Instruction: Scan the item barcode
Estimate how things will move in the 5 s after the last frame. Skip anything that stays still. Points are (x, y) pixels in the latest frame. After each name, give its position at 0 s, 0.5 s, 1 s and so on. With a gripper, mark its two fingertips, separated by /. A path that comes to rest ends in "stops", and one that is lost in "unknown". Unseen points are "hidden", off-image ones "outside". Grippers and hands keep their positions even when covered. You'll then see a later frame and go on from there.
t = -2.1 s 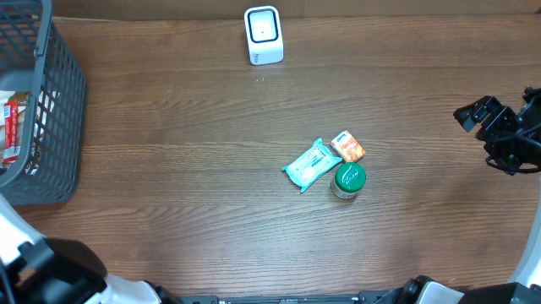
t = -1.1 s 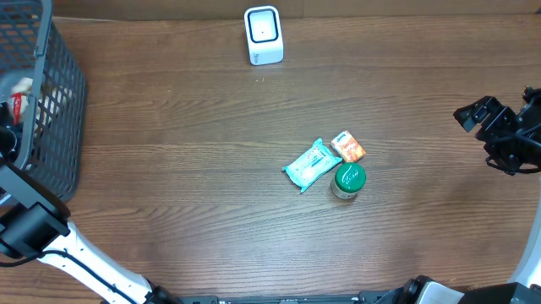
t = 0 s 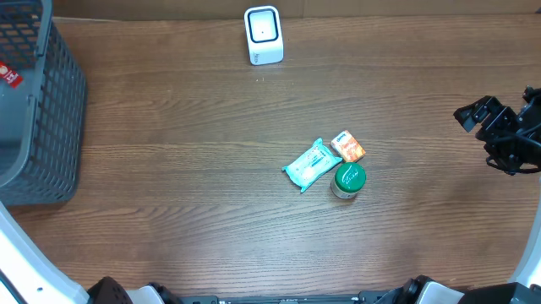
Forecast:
beige and brown snack pouch: hidden (89, 46) (230, 121) (238, 135) (247, 148) (255, 162) stops
robot's left gripper: outside (91, 96)/(92, 96) (213, 159)/(213, 159) (216, 183)/(248, 175) (198, 132)/(241, 125) outside/(23, 14) outside outside/(14, 64) outside/(18, 64) (12, 72)/(22, 68) (16, 69)/(16, 69)

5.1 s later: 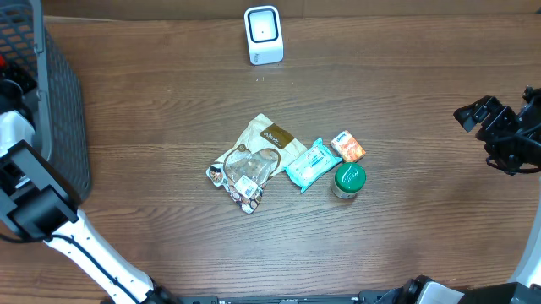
red Nescafe stick sachet: (2, 61) hidden (154, 120) (201, 146) (222, 142) (215, 133) (209, 130) stops
robot's left gripper: (12, 65)/(12, 65) outside (113, 108)/(114, 107) (212, 161)/(212, 161) (203, 164)/(231, 158) (118, 155)/(148, 142) (60, 182)/(84, 159) (16, 204)/(30, 169) (56, 165)/(91, 130) (34, 79)/(86, 61) (19, 84)/(69, 71)

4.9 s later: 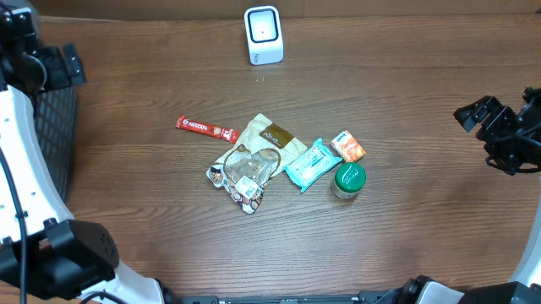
grey plastic basket: (30, 111) (31, 111) (32, 111) (38, 108) (47, 101) (42, 104) stops
robot's left gripper: (27, 79)/(78, 66) (19, 85)/(46, 77) (41, 82)/(47, 81) (57, 74)/(59, 74) (66, 65)/(70, 65) (52, 72)/(55, 72) (13, 69)/(64, 59) (61, 89)/(104, 66) (91, 108)/(127, 81) (96, 110)/(131, 82) (96, 110)/(131, 82)

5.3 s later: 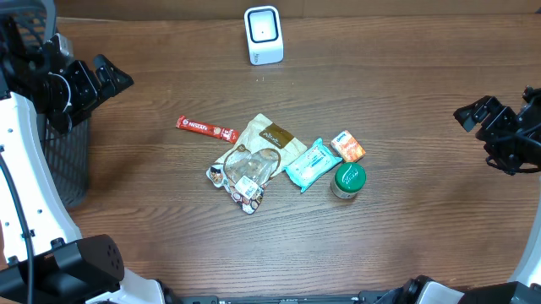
robot's right gripper: (456, 115)/(485, 144) (459, 108)/(488, 136) (391, 137)/(424, 154) (346, 161)/(388, 170) (336, 172)/(377, 180) (327, 183)/(367, 188) (331, 185)/(364, 189) (329, 184)/(368, 189) (335, 185)/(362, 188) stops

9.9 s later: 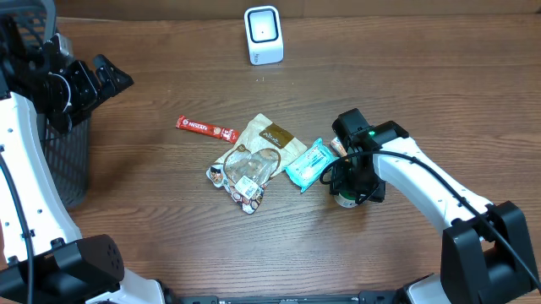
small jar with green lid: (349, 189) (348, 188) (346, 184) (344, 179) (343, 177) (344, 178) (343, 180) (333, 183) (320, 183) (314, 179) (309, 176)
robot's right gripper: (338, 193)/(364, 197) (337, 192)/(363, 196) (332, 182)/(357, 186) (328, 181)/(361, 186) (329, 176)/(361, 181) (329, 180)/(361, 185) (338, 187)/(361, 191) (322, 174)/(340, 191) (305, 175)/(318, 198) (299, 170)/(310, 195) (298, 166)/(309, 191)

